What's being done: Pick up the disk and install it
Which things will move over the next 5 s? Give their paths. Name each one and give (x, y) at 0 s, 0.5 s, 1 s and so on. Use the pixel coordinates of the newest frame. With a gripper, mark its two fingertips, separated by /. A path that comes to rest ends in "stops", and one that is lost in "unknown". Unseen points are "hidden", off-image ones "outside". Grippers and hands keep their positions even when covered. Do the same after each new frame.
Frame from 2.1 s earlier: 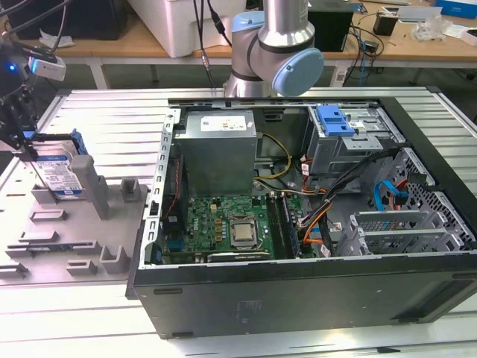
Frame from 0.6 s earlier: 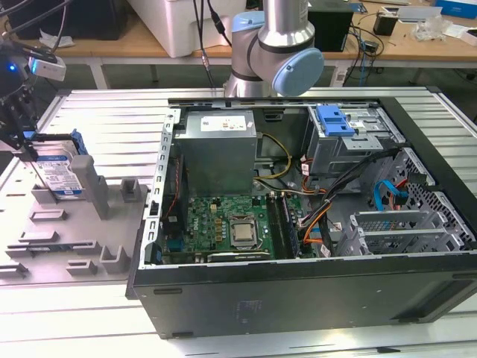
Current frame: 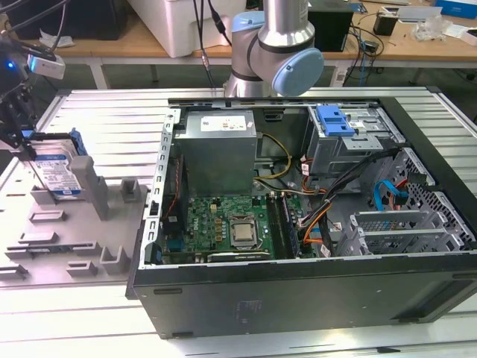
hard disk in blue caddy: (58, 166) (58, 166) (58, 165) (58, 165) (57, 163) (56, 161) (55, 159) (53, 156) (51, 154) (49, 151) (48, 148)
gripper: (37, 153)/(31, 164) (36, 153)/(30, 163) (36, 153)/(30, 163) (38, 152)/(31, 163) (38, 152)/(32, 163) (37, 151)/(31, 162) (34, 146)/(28, 156) (32, 143)/(26, 154) (31, 141)/(24, 151) (28, 136)/(21, 147) (26, 133)/(19, 143)

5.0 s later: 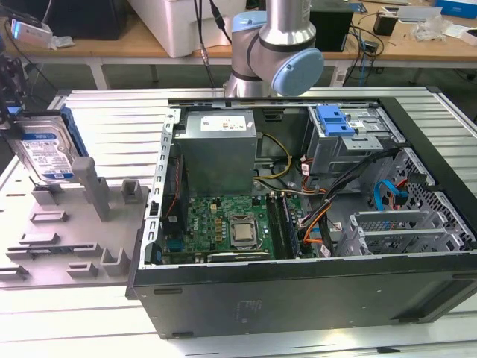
hard disk in blue caddy: (48, 148) (46, 146) (45, 143) (43, 141) (40, 137) (37, 131) (35, 128) (34, 126) (33, 125) (30, 120) (27, 113)
gripper: (26, 133)/(19, 143) (24, 130)/(16, 140) (22, 127)/(15, 137) (20, 123)/(12, 134) (16, 118)/(8, 128) (12, 111)/(4, 121) (9, 107)/(1, 117) (9, 107)/(1, 117) (8, 105)/outside (5, 99)/outside (0, 91)/outside

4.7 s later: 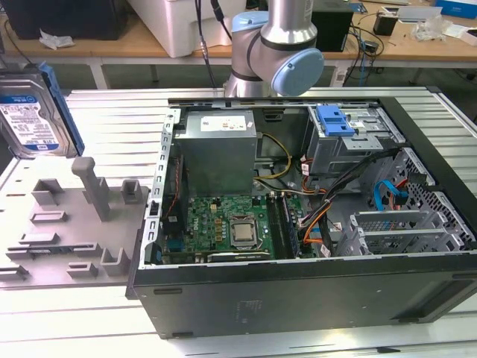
hard disk in blue caddy: (29, 118) (25, 109) (22, 101) (18, 94) (15, 88) (13, 83) (10, 77) (11, 76) (13, 76) (19, 75) (30, 75)
gripper: (3, 96)/outside outside outside outside outside outside outside outside outside outside outside

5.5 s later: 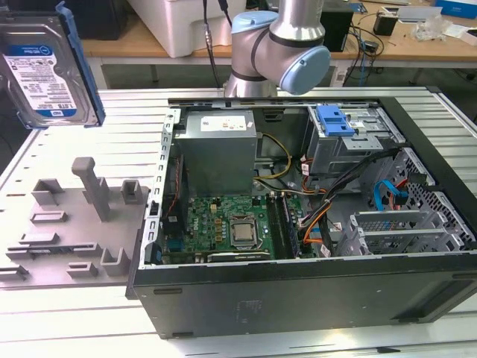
hard disk in blue caddy: (46, 75) (57, 76) (67, 76) (78, 77) (97, 79) (113, 81) (133, 84) (146, 86) (161, 89) (182, 92) (203, 96)
gripper: (11, 49)/(0, 59) (28, 49)/(18, 60) (38, 50)/(28, 60) (46, 50)/(37, 61) (60, 51)/(52, 62) (78, 53)/(71, 65) (100, 56)/(94, 68) (115, 57)/(109, 70) (133, 60)/(129, 73) (154, 63)/(151, 77) (177, 67)/(175, 81)

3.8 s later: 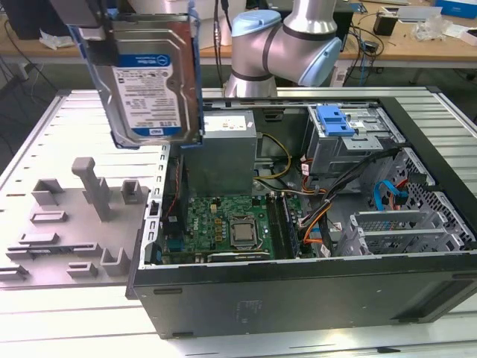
hard disk in blue caddy: (153, 87) (174, 91) (195, 95) (216, 98) (237, 102) (241, 103) (241, 103) (241, 103) (242, 103) (245, 104) (254, 106)
gripper: (124, 59)/(119, 72) (146, 62)/(143, 76) (165, 65)/(162, 79) (192, 69)/(191, 84) (210, 72)/(210, 87) (213, 73)/(213, 88) (213, 73)/(213, 88) (213, 73)/(214, 88) (213, 73)/(214, 88) (216, 73)/(217, 89) (228, 76)/(229, 91)

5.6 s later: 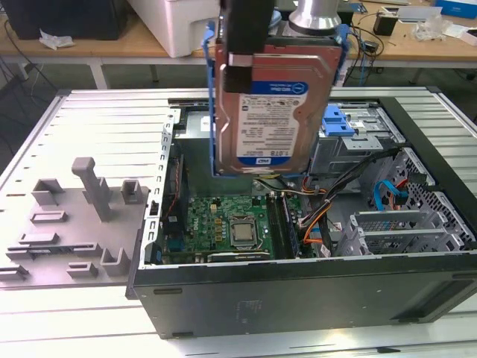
hard disk in blue caddy: (269, 113) (289, 119) (300, 122) (301, 122) (310, 124) (325, 128) (332, 130) (339, 132) (344, 133) stops
gripper: (243, 81)/(246, 97) (265, 85)/(269, 102) (272, 88)/(277, 105) (272, 88)/(277, 105) (279, 89)/(284, 106) (297, 93)/(304, 111) (309, 98)/(317, 116) (315, 99)/(323, 118) stops

